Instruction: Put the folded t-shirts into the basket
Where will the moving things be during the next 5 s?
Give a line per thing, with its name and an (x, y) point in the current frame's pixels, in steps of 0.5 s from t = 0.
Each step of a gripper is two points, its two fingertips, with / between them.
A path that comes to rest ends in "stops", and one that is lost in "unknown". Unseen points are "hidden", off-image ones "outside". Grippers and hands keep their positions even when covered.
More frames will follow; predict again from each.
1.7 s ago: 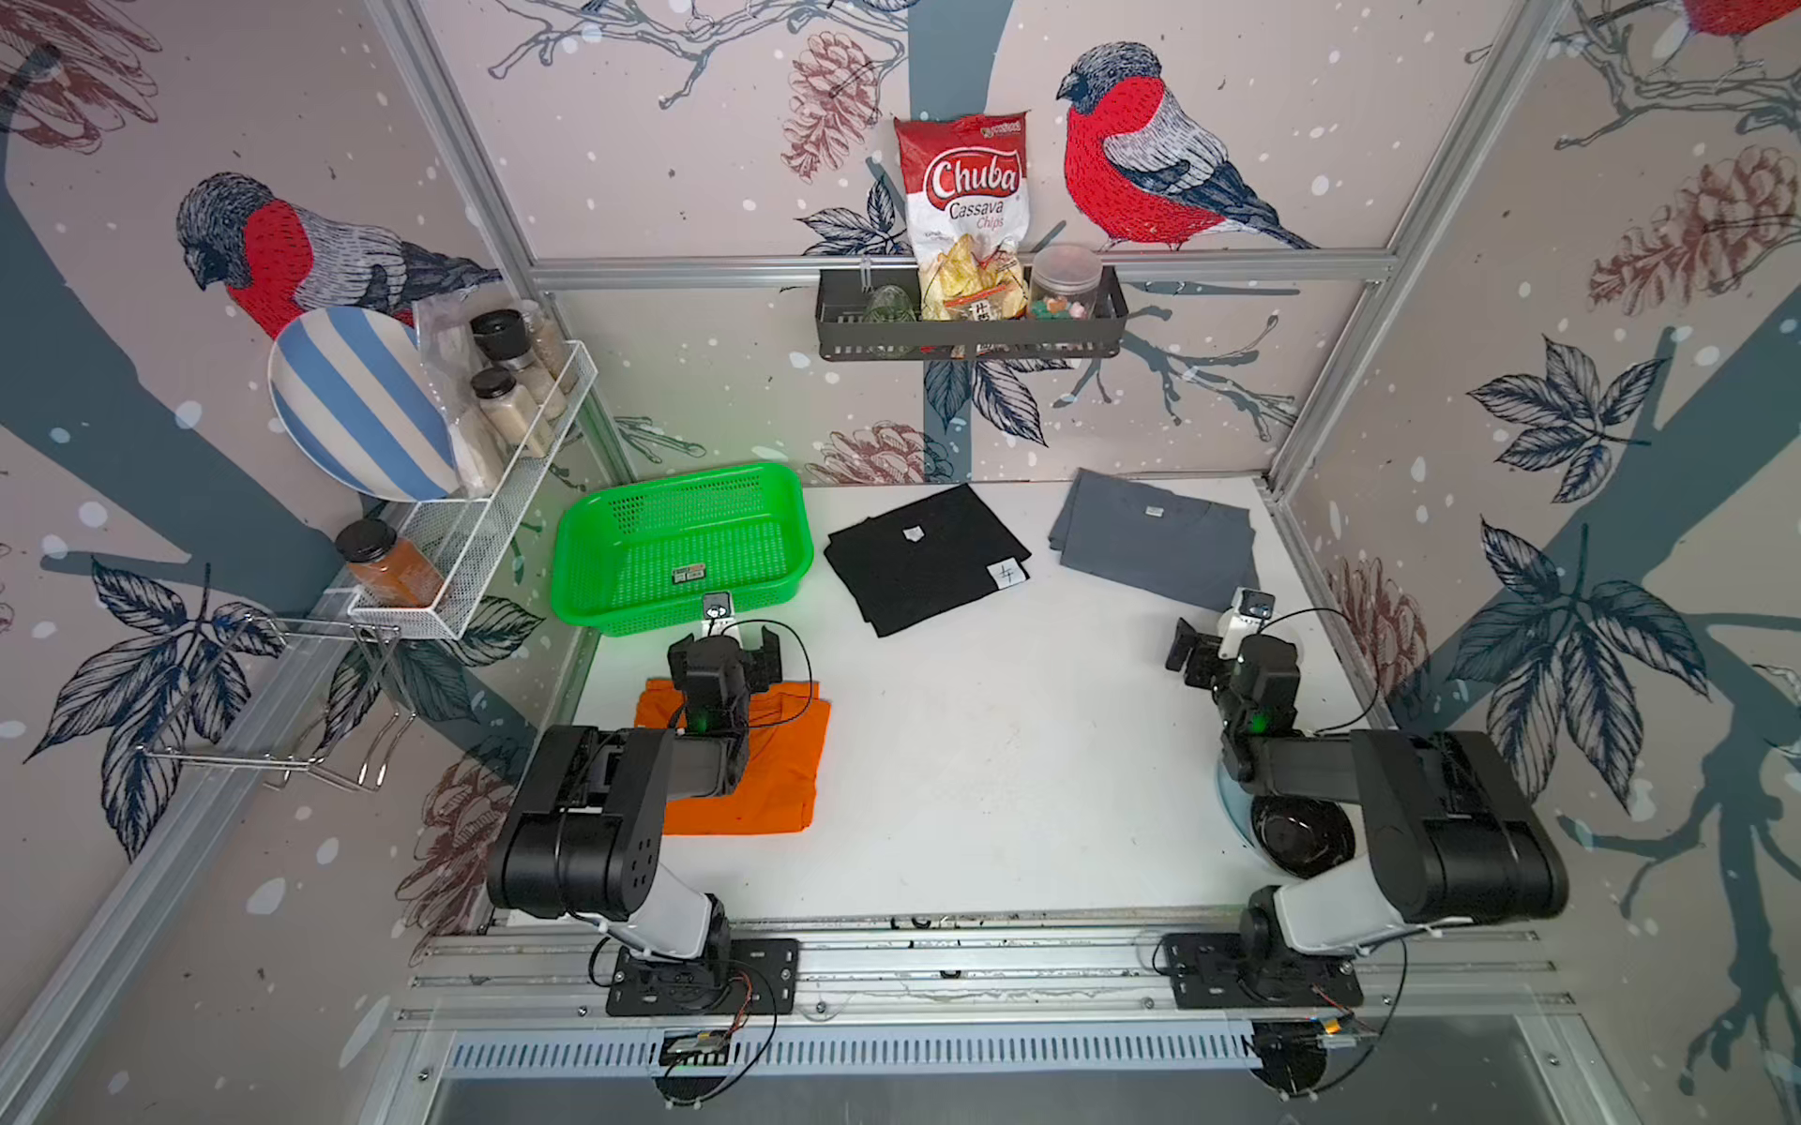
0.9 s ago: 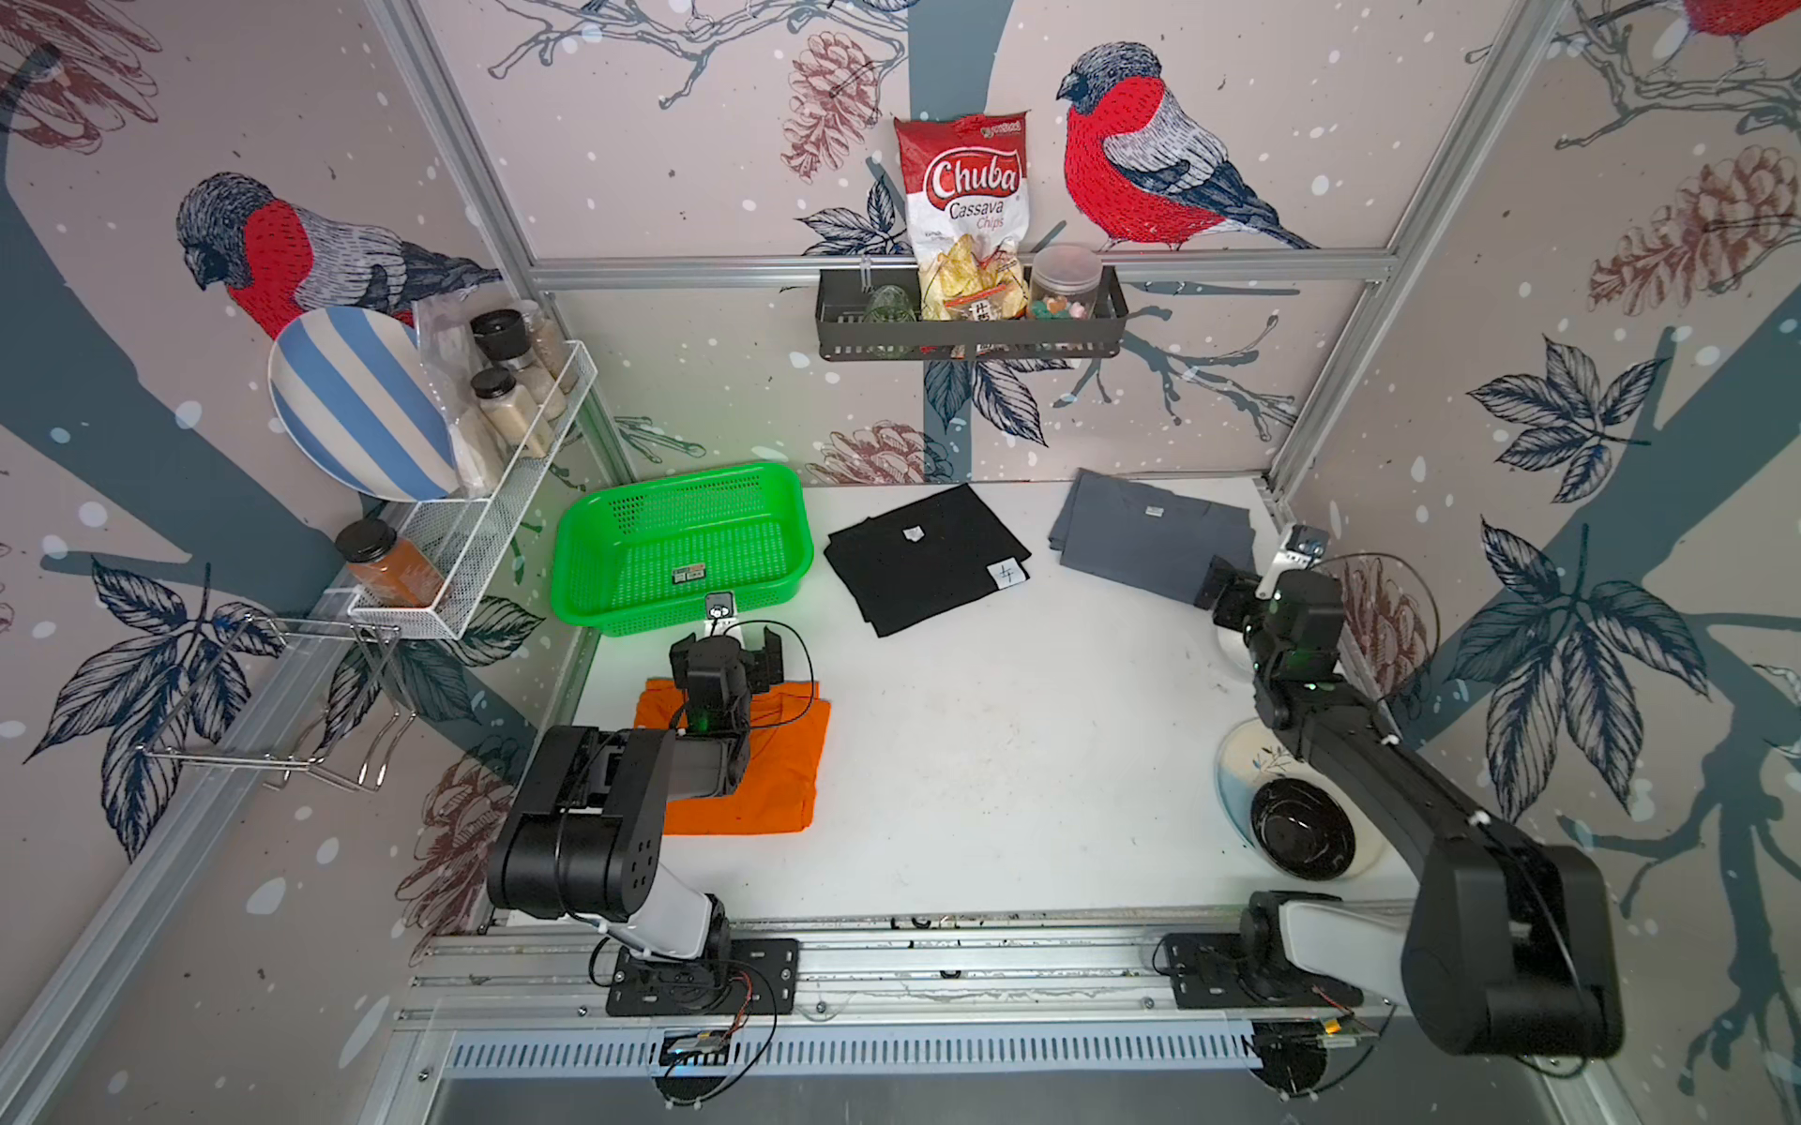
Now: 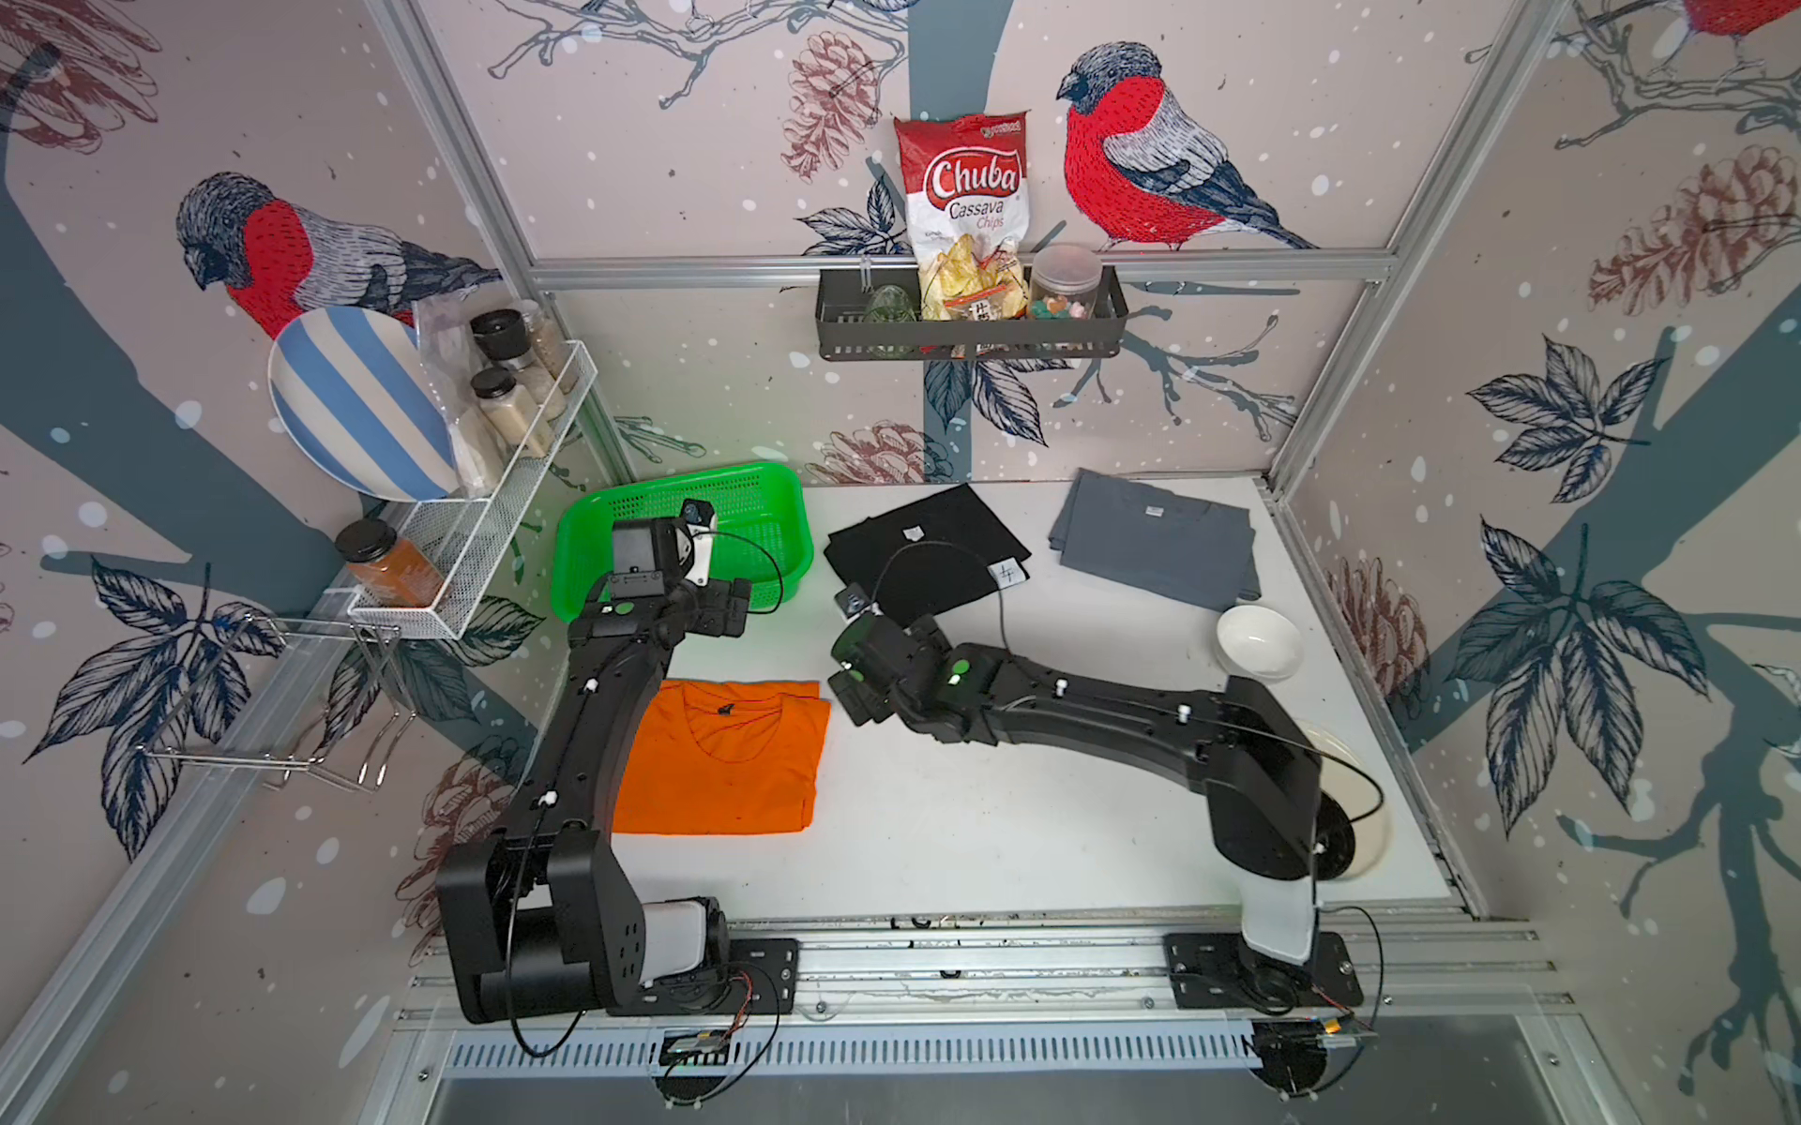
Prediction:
green plastic basket: (681, 546) (681, 546) (681, 546) (683, 547) (692, 552) (716, 576) (734, 607) stops
orange folded t-shirt: (720, 757) (720, 757) (723, 757) (745, 758) (807, 757) (921, 748) (985, 737) (993, 737) (1002, 743) (1014, 733) (931, 674)
robot's left gripper: (669, 582)/(741, 594) (645, 678)/(717, 686) (648, 616)/(717, 624) (707, 557)/(764, 576) (770, 565)/(803, 589) (843, 637)/(867, 666) (852, 611)/(886, 652) (950, 596)/(945, 647) (990, 616)/(962, 669) (970, 671)/(968, 674) (893, 638)/(891, 643)
robot's right gripper: (847, 674)/(910, 632) (794, 685)/(838, 651) (779, 704)/(806, 669) (808, 719)/(814, 709) (876, 735)/(878, 733) (1019, 720)/(1021, 721) (1069, 718)/(1071, 717) (1066, 704)/(1067, 702) (1053, 717)/(1053, 715) (1060, 711)/(1060, 708) (1021, 645)/(1023, 642)

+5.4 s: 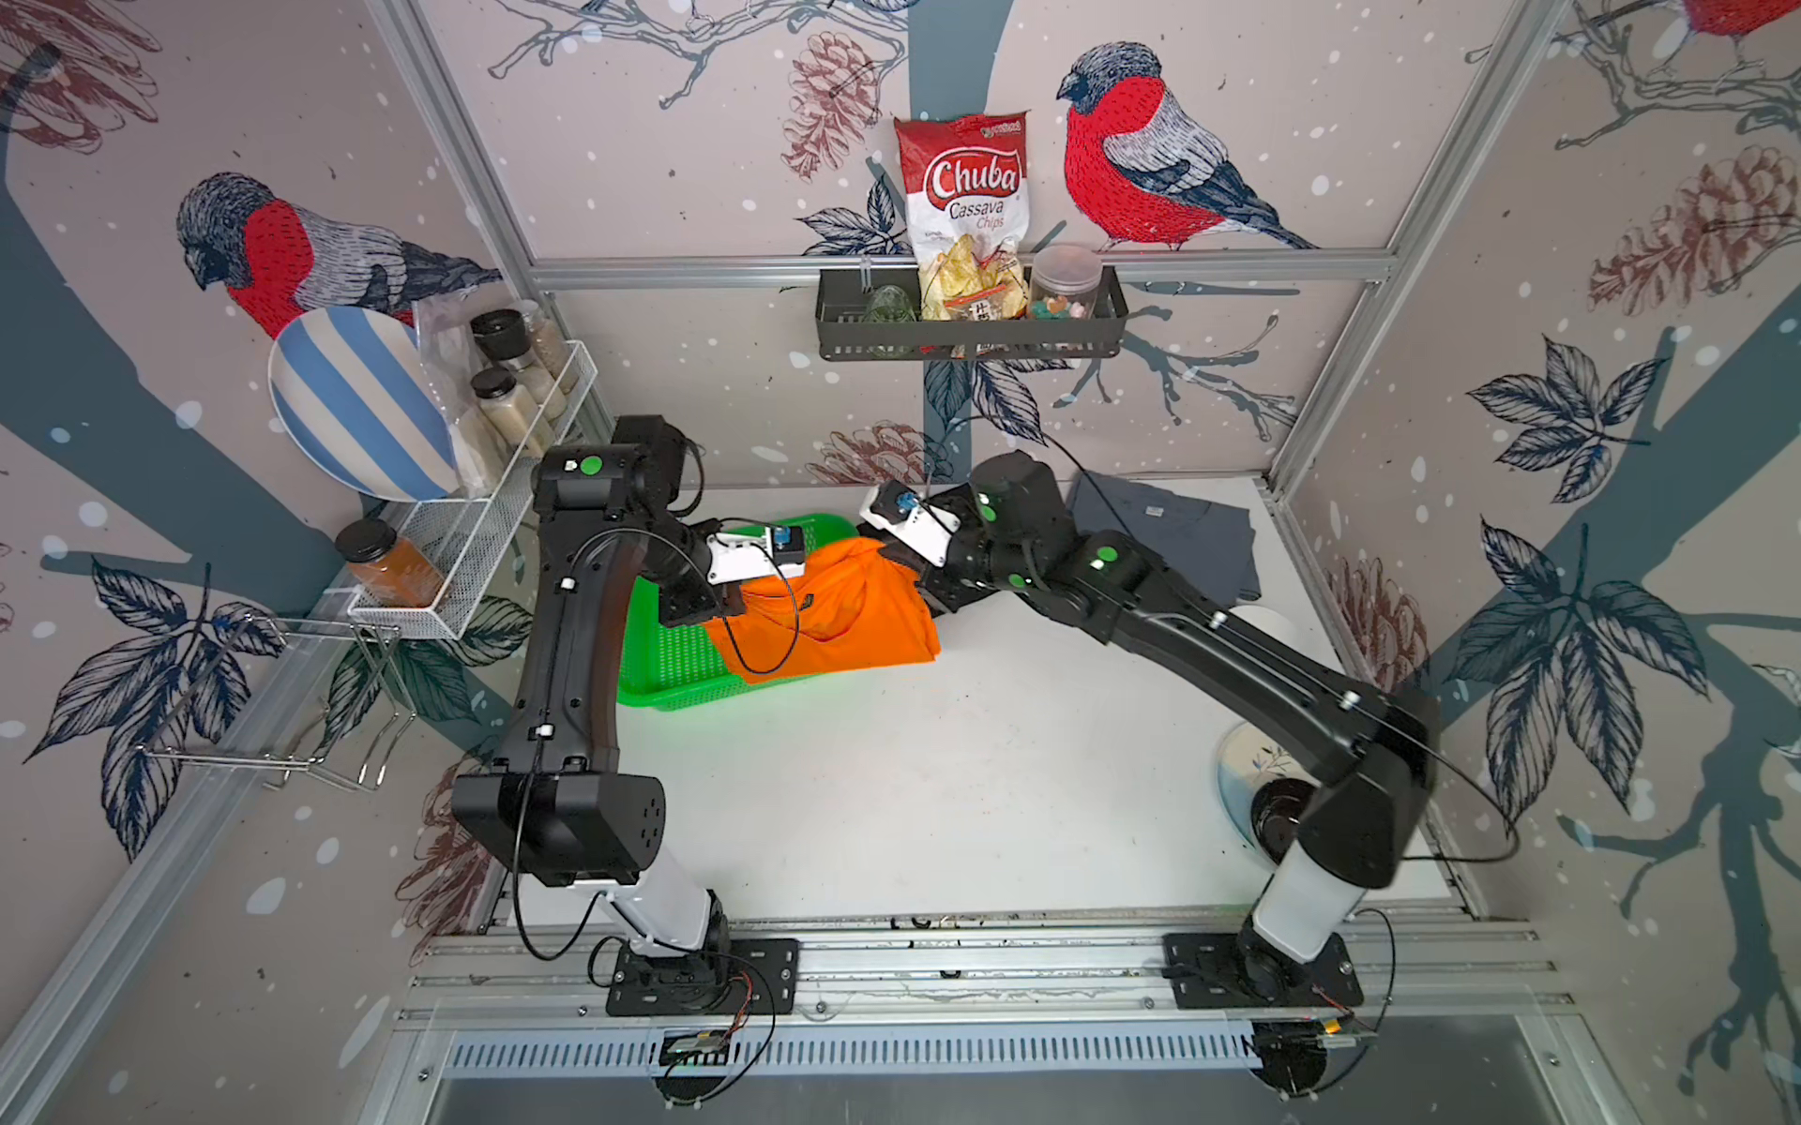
green plastic basket: (740, 610) (743, 610) (754, 675) (867, 702) (917, 714) (929, 714) stops
orange folded t-shirt: (822, 610) (774, 627) (802, 695) (899, 737) (935, 763) (937, 773) (943, 754) (934, 726) stops
robot's left gripper: (739, 605)/(740, 610) (727, 673)/(729, 676) (784, 753)/(784, 757) (888, 765)/(887, 770) (855, 750)/(854, 756) (835, 766)/(834, 772) (855, 732)/(854, 737) (851, 672)/(858, 702) (828, 609)/(852, 668) (712, 611)/(775, 627) (741, 650)/(794, 649)
robot's right gripper: (883, 551)/(884, 548) (830, 580)/(831, 578) (882, 650)/(883, 648) (994, 689)/(995, 687) (1014, 728)/(1015, 725) (1050, 714)/(1051, 712) (1037, 677)/(1038, 675) (1009, 656)/(1019, 647) (1002, 581)/(1023, 574) (841, 684)/(864, 669) (834, 721)/(861, 710)

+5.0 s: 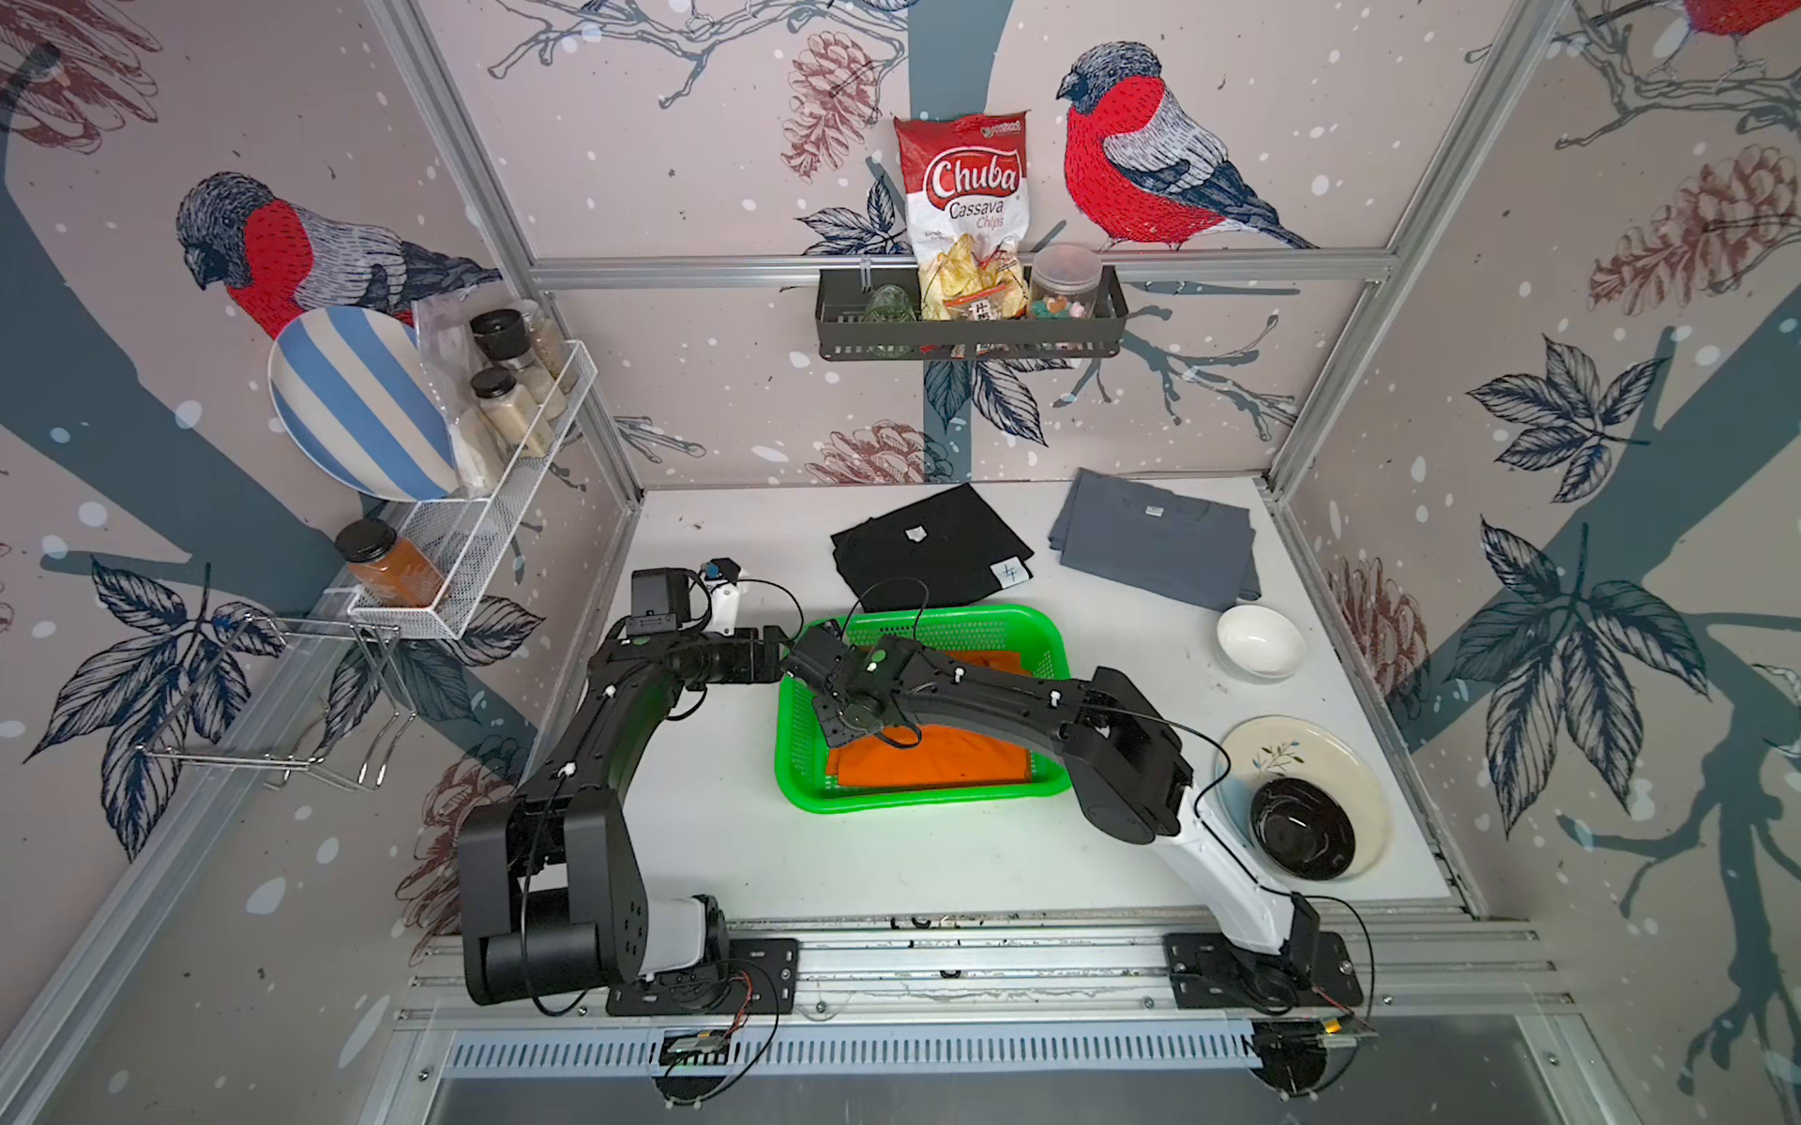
green plastic basket: (931, 709) (926, 711) (940, 734) (943, 734) (943, 734) (862, 733) (782, 731) stops
orange folded t-shirt: (931, 720) (929, 723) (937, 748) (940, 748) (940, 748) (868, 747) (796, 745) stops
black folded t-shirt: (931, 557) (931, 557) (931, 557) (931, 557) (931, 557) (931, 557) (931, 557) (931, 557) (931, 557) (976, 636) (1020, 735)
robot's left gripper: (741, 650)/(794, 649) (734, 644)/(789, 642) (729, 636)/(785, 637) (755, 635)/(809, 654) (751, 633)/(807, 658) (753, 601)/(807, 626) (686, 616)/(749, 643) (694, 663)/(753, 697) (704, 705)/(758, 748) (719, 697)/(769, 745) (776, 642)/(813, 697)
robot's right gripper: (834, 721)/(861, 710) (838, 735)/(860, 725) (821, 759)/(845, 744) (983, 631)/(1039, 627) (1051, 714)/(1101, 711) (1089, 763)/(1111, 759) (893, 730)/(936, 726) (931, 590)/(993, 608) (895, 548)/(942, 570) (950, 627)/(999, 655) (992, 737)/(1045, 779)

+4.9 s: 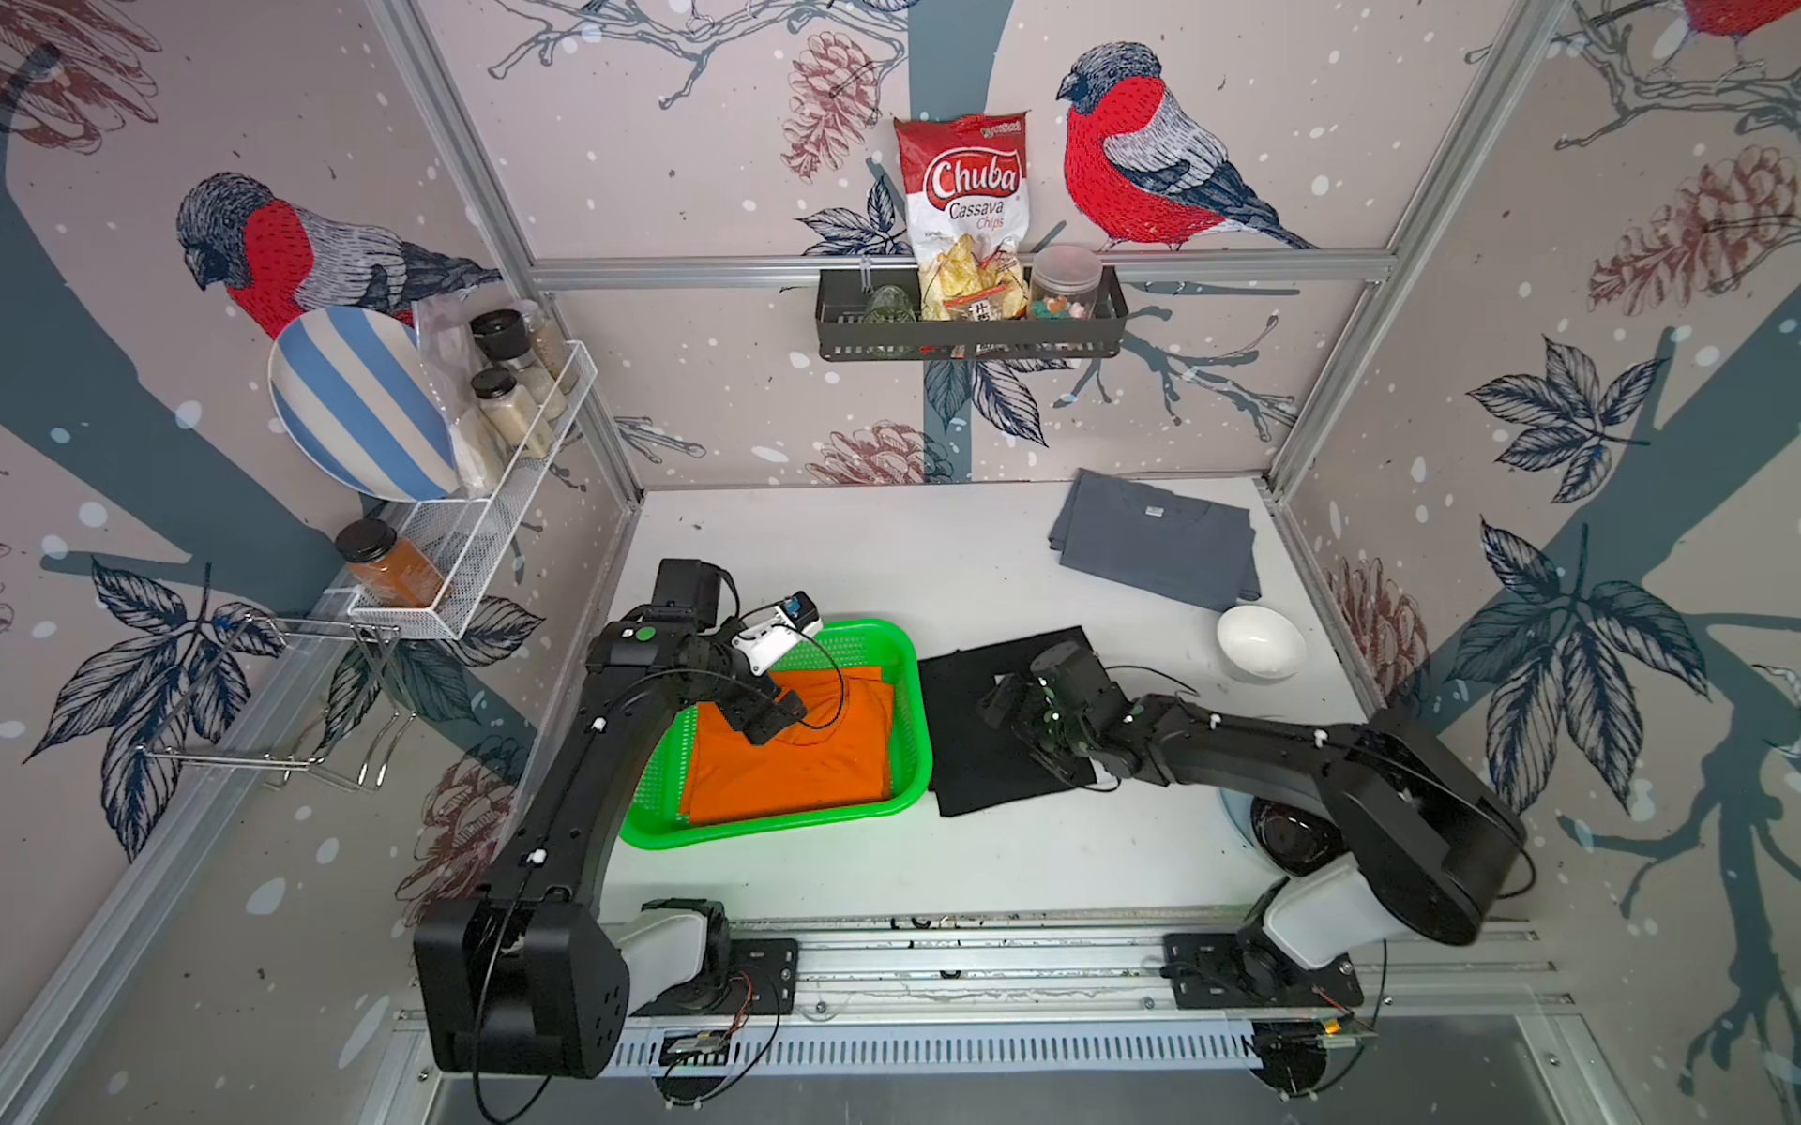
black folded t-shirt: (1010, 720) (1061, 793) (1061, 793) (1061, 793) (1061, 793) (1058, 801) (1069, 791) (1071, 779) (1070, 765) (1072, 758) (1038, 725)
robot's left gripper: (762, 658)/(802, 712) (855, 589)/(878, 649) (943, 644)/(951, 710) (982, 670)/(988, 737) (981, 678)/(989, 740) (976, 686)/(987, 746) (972, 715)/(980, 773) (973, 705)/(980, 752) (992, 696)/(999, 736) (991, 724)/(993, 737) (986, 702)/(986, 705)
robot's right gripper: (983, 714)/(1033, 753) (1090, 707)/(1152, 757) (1138, 666)/(1191, 725) (1076, 667)/(1116, 719) (1072, 685)/(1097, 715) (1087, 715)/(1088, 716) (1098, 698)/(1100, 701) (1106, 685)/(1109, 689) (1100, 671)/(1103, 675) (1110, 661)/(1113, 665) (1111, 654)/(1113, 658)

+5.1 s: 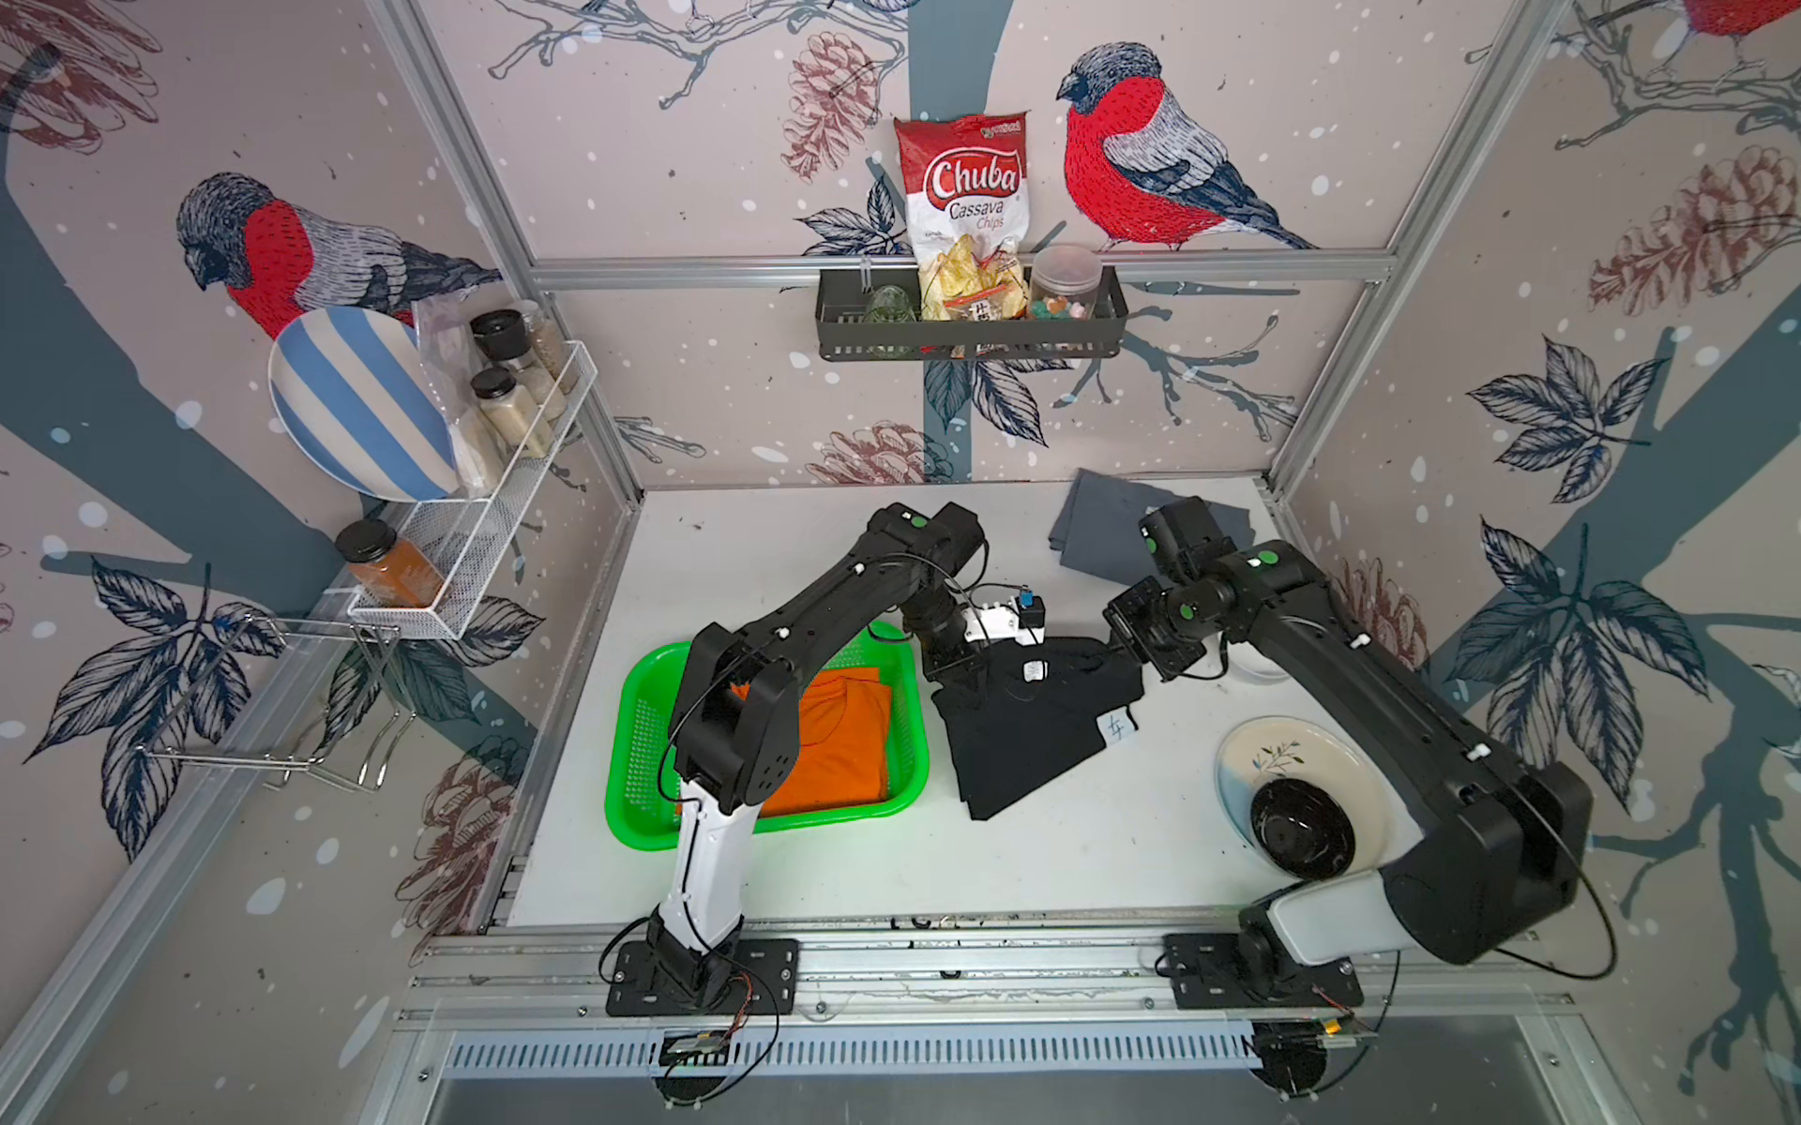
green plastic basket: (768, 734) (768, 734) (768, 734) (772, 732) (813, 720) (954, 692) (1050, 684) (1067, 683) stops
orange folded t-shirt: (785, 745) (785, 745) (785, 745) (788, 744) (826, 732) (958, 706) (1053, 696) (1069, 695) stops
black folded t-shirt: (1030, 717) (917, 690) (799, 730) (779, 767) (860, 758) (995, 722) (1053, 696) (1050, 724) (1070, 741) (1069, 732) (1068, 721)
robot's left gripper: (981, 692)/(982, 695) (901, 637)/(902, 643) (754, 707)/(756, 714) (722, 759)/(723, 764) (815, 745)/(816, 750) (940, 700)/(941, 705) (997, 671)/(997, 676) (950, 691)/(950, 697) (1002, 679)/(1001, 684) (1009, 651)/(1008, 656) (1008, 638)/(1007, 643)
robot's right gripper: (1110, 645)/(1113, 649) (1049, 568)/(1051, 573) (891, 655)/(894, 659) (884, 697)/(886, 701) (946, 700)/(948, 704) (1089, 688)/(1091, 692) (1176, 664)/(1178, 669) (1146, 713)/(1148, 718) (1201, 721)/(1203, 726) (1188, 696)/(1189, 701) (1168, 685)/(1169, 690)

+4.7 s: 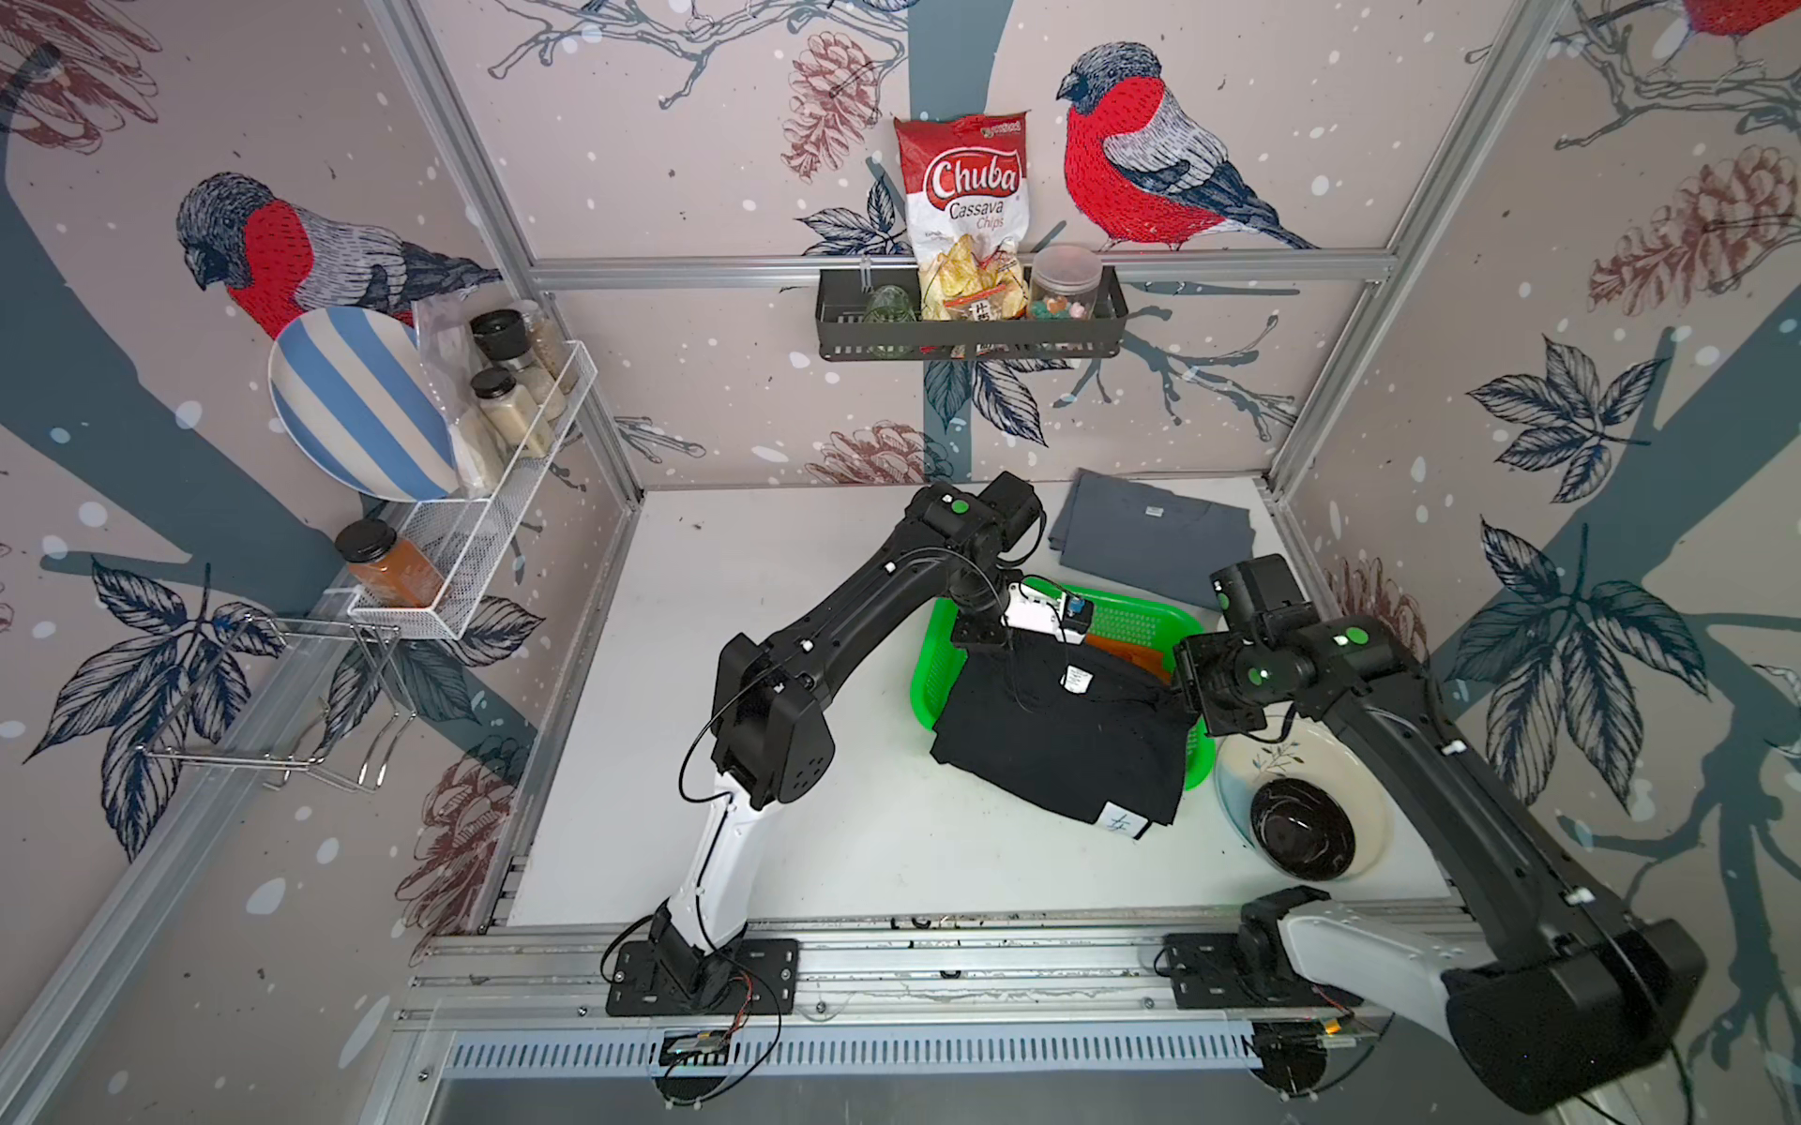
green plastic basket: (1067, 681) (1070, 670) (1075, 658) (1075, 655) (1075, 652) (1075, 652) (1075, 652) (1073, 652) (1033, 639) (956, 646) (897, 654)
black folded t-shirt: (1067, 728) (1068, 714) (1072, 700) (1074, 681) (1074, 666) (1072, 658) (1072, 658) (1071, 657) (1033, 645) (958, 655) (899, 665)
robot's left gripper: (1008, 645)/(1007, 649) (1013, 631)/(1012, 635) (1015, 626)/(1015, 630) (1015, 617)/(1015, 621) (1018, 608)/(1017, 612) (1017, 553)/(1020, 599) (944, 509)/(971, 559) (890, 578)/(926, 625) (777, 568)/(827, 605) (746, 609)/(798, 649) (743, 625)/(794, 666)
robot's right gripper: (1177, 692)/(1178, 697) (1168, 675)/(1169, 679) (1170, 662)/(1171, 666) (1163, 657)/(1164, 660) (1166, 646)/(1167, 650) (1167, 602)/(1186, 651) (1149, 585)/(1215, 630) (1177, 658)/(1246, 689) (1127, 669)/(1165, 672) (1025, 629)/(1048, 622) (1010, 632)/(1028, 622)

